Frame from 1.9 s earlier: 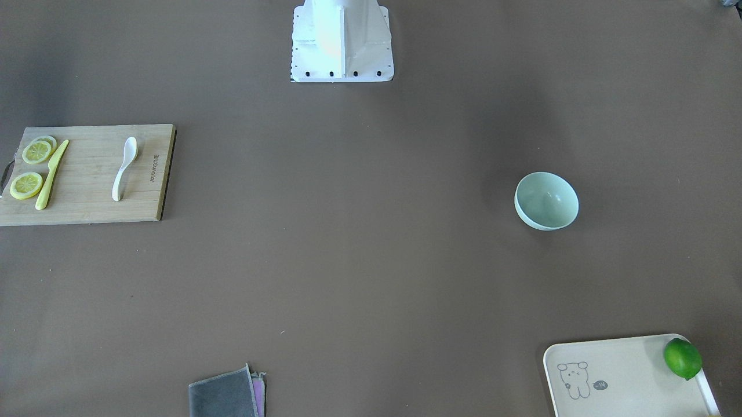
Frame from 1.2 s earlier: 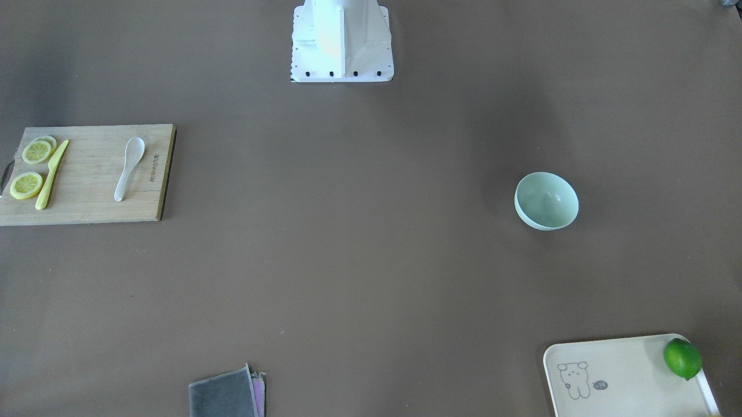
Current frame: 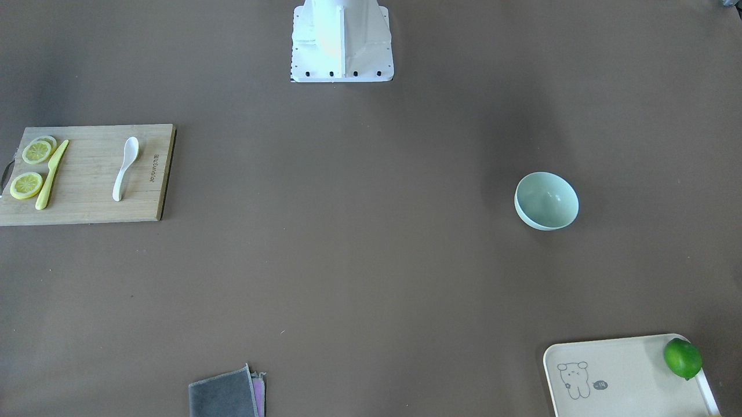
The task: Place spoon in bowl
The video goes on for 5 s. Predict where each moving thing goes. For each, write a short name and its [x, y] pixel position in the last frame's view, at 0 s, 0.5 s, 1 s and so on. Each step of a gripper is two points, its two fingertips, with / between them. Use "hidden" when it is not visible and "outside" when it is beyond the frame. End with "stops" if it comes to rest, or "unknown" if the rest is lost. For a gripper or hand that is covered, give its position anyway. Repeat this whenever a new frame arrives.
pale green bowl: [546, 200] [546, 200] [546, 200] [546, 200] [531, 202] [510, 204] [476, 203] [408, 198] [362, 194] [355, 193] [355, 193]
robot's left gripper: outside outside/[719, 163] [669, 196]/[630, 182] [616, 215]/[581, 203] [570, 216]/[548, 208] [544, 215]/[541, 214] [501, 221]/[498, 221] [421, 218]/[419, 217] [388, 205]/[385, 204] [400, 203]/[376, 196] [499, 182]/[454, 175]
robot's right gripper: outside outside [51, 186]/[1, 187] [56, 186]/[7, 187] [55, 186]/[5, 187] [55, 186]/[5, 187] [55, 186]/[5, 186] [55, 186]/[5, 186] [56, 186]/[6, 187] [57, 186]/[8, 187] [78, 189]/[31, 188]

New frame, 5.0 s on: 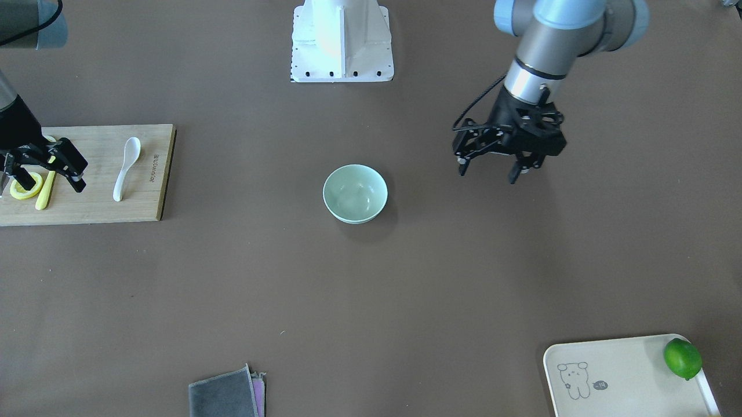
white spoon: [128, 164] [128, 164] [128, 164] [128, 164] [128, 164] [129, 165] [139, 166] [180, 171] [222, 176] [265, 184] [309, 193]
robot's left gripper: [508, 182]/[464, 174] [677, 180]/[628, 166] [712, 179]/[663, 163] stops
robot's right gripper: [81, 189]/[34, 187] [114, 178]/[69, 176] [129, 172]/[89, 168] [135, 179]/[106, 174] [135, 186]/[117, 183] [133, 187]/[117, 184] [139, 186]/[132, 185] [187, 199]/[180, 197] [246, 200]/[240, 196] [314, 210]/[308, 206] [329, 205]/[323, 200]

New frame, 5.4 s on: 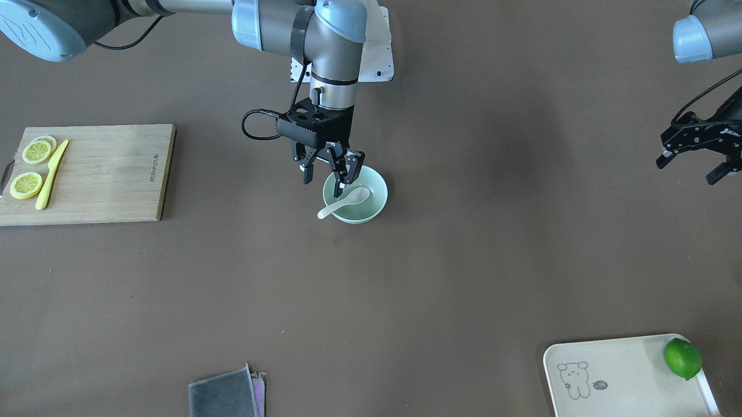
robot's left gripper: [708, 180]/[661, 165] [717, 180]/[669, 166] outside outside outside outside outside outside outside outside outside
robot's right gripper: [337, 198]/[309, 185] [232, 182]/[182, 175] [57, 172]/outside outside outside outside outside stops

